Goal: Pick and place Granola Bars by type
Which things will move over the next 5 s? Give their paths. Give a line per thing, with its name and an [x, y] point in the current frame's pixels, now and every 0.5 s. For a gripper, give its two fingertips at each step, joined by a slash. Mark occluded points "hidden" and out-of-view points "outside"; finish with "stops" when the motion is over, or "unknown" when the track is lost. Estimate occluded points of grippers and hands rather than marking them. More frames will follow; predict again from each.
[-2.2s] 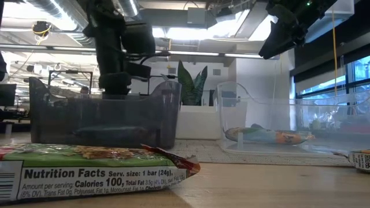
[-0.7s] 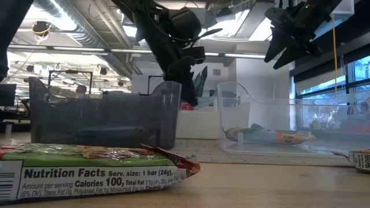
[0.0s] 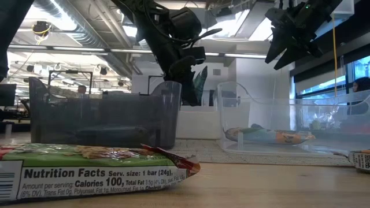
green granola bar: [361, 160] [361, 160] [361, 160] [361, 160] [361, 160] [361, 160] [361, 160] [361, 160] [361, 160] [359, 161] [356, 150]
robot's left gripper: [194, 105]/[196, 104] [190, 66]/[193, 62] [159, 20]/[159, 5] outside outside outside [97, 3]/outside stops
robot's right gripper: [266, 63]/[275, 69] [266, 63]/[274, 69] [267, 64]/[272, 67] outside/[247, 10] outside outside outside outside outside outside outside

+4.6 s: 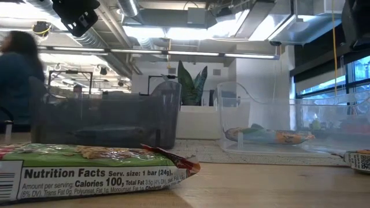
green granola bar: [358, 161] [356, 147] [353, 133] [293, 22] [292, 59] [304, 97] [316, 123] [324, 139] stops
robot's left gripper: [97, 4]/outside [97, 4]/outside [97, 4]/outside [96, 4]/outside [95, 2]/outside [96, 3]/outside [96, 3]/outside outside outside [146, 15]/outside [98, 127]/[79, 124]
robot's right gripper: outside outside outside [303, 12]/[301, 15] [297, 75]/[294, 72] [311, 107]/[306, 103] [315, 110]/[306, 103] outside/[271, 6] outside/[292, 6] [316, 7]/[305, 24] [321, 20]/[308, 34]

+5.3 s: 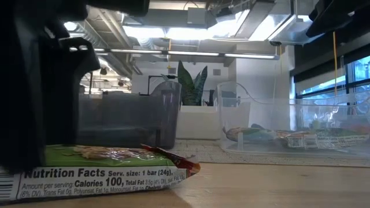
green granola bar: [90, 172] [86, 167] hidden hidden hidden hidden hidden hidden hidden hidden [211, 78]
robot's left gripper: [68, 158]/[32, 170] [48, 182]/[19, 199] [39, 149]/[20, 149] outside outside outside outside outside outside outside outside
robot's right gripper: [322, 23]/[309, 36] [322, 24]/[308, 36] [322, 21]/[307, 33] outside outside outside outside outside outside outside/[224, 2] [205, 77]/[208, 79]

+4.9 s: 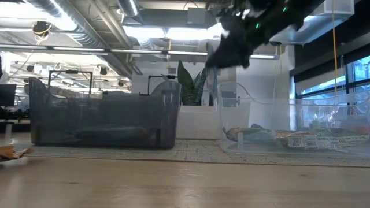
green granola bar: [212, 72] [210, 105] hidden hidden hidden hidden hidden hidden hidden hidden hidden
robot's left gripper: outside [173, 5]/outside [173, 5]/outside [169, 9]/[169, 4] [177, 6]/[177, 2] [181, 12]/[182, 9] [182, 23]/[183, 20] [183, 25]/[184, 21] [184, 25]/[184, 21] [183, 25]/[184, 21] [174, 32]/[174, 29]
robot's right gripper: [206, 65]/[208, 68] [210, 110]/[213, 111] [209, 108]/[214, 110] [239, 82]/[249, 85] [279, 88]/[293, 86] [285, 107]/[305, 103] [287, 122]/[312, 122] [288, 130]/[312, 133] [297, 135]/[312, 136] [297, 137]/[307, 137] [297, 138]/[305, 137]

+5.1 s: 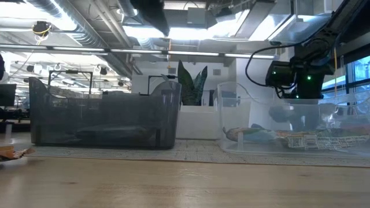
robot's left gripper: [168, 35]/[168, 33] [153, 37]/[153, 34] [166, 17]/[165, 11] outside outside outside outside outside outside outside outside
robot's right gripper: [295, 137]/[302, 136] [264, 103]/[270, 103] [226, 15]/[228, 20] outside outside outside outside outside outside outside outside

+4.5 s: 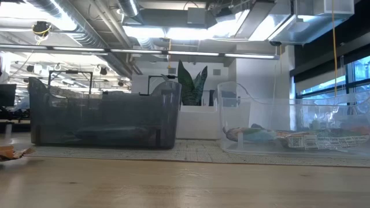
blue granola bar: hidden hidden [154, 9] [136, 46] [117, 94] [118, 102] [120, 117] stops
robot's left gripper: outside outside outside [151, 50]/[153, 45] [125, 102]/[125, 102] [127, 103]/[128, 104] [122, 92]/[124, 90] [63, 49]/[57, 28] outside outside outside

